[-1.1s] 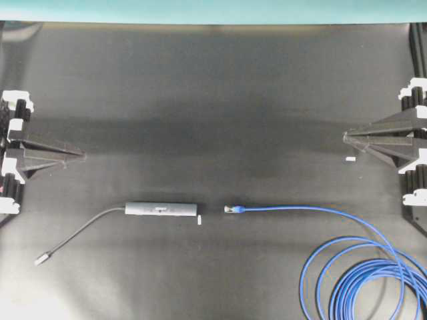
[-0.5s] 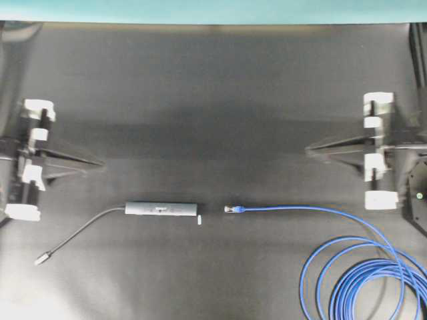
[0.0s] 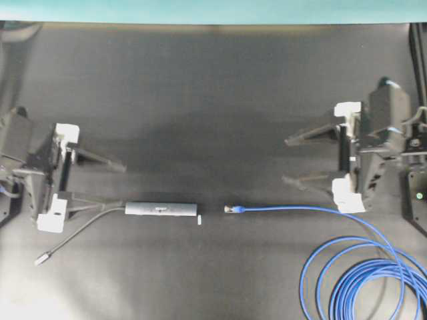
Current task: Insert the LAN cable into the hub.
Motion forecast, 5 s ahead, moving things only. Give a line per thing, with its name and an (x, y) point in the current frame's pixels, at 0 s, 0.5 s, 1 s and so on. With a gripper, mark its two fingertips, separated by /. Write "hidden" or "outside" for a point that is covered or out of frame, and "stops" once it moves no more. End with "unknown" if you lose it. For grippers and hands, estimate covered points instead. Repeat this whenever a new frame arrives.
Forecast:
silver USB hub: (161, 209) (161, 209) (161, 209) (161, 209) (160, 207) (158, 203) (155, 201) (149, 203) (148, 204) (155, 204) (163, 203)
blue LAN cable plug: (234, 209) (234, 209) (234, 209) (234, 209) (234, 209) (234, 209) (234, 209) (234, 209) (234, 209) (229, 210) (224, 211)
robot's left gripper: (131, 160)/(124, 199) (148, 183)/(144, 214) (165, 185)/(162, 214) (170, 194)/(168, 223) (173, 206)/(172, 220) (172, 199)/(171, 214) (171, 189)/(170, 206) (168, 193)/(167, 209) (166, 194)/(166, 211) (165, 197)/(164, 213) (180, 198)/(179, 215)
robot's right gripper: (283, 181)/(285, 136) (271, 182)/(274, 136) (271, 182)/(275, 137) (272, 183)/(276, 138) (272, 183)/(276, 139) (270, 190)/(274, 148) (250, 207)/(254, 167) (237, 222)/(240, 184) (240, 232)/(241, 197) (239, 220)/(239, 209) (232, 217)/(232, 206)

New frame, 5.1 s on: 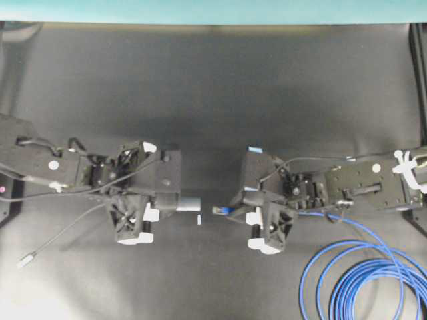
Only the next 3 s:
silver USB hub: (165, 203) (165, 203) (165, 203) (166, 202) (167, 202) (170, 203) (173, 203)
blue LAN cable plug: (223, 211) (216, 204) (212, 201) (211, 202) (210, 204) (211, 206) (214, 207)
robot's left gripper: (184, 196)/(183, 213) (187, 196)/(186, 213) (187, 196)/(186, 213) (187, 193)/(186, 210) (190, 194)/(189, 211) (195, 193)/(193, 210) (200, 191)/(199, 207)
robot's right gripper: (227, 216)/(228, 205) (217, 212)/(218, 202) (213, 206)/(214, 195) (213, 210)/(214, 199) stops

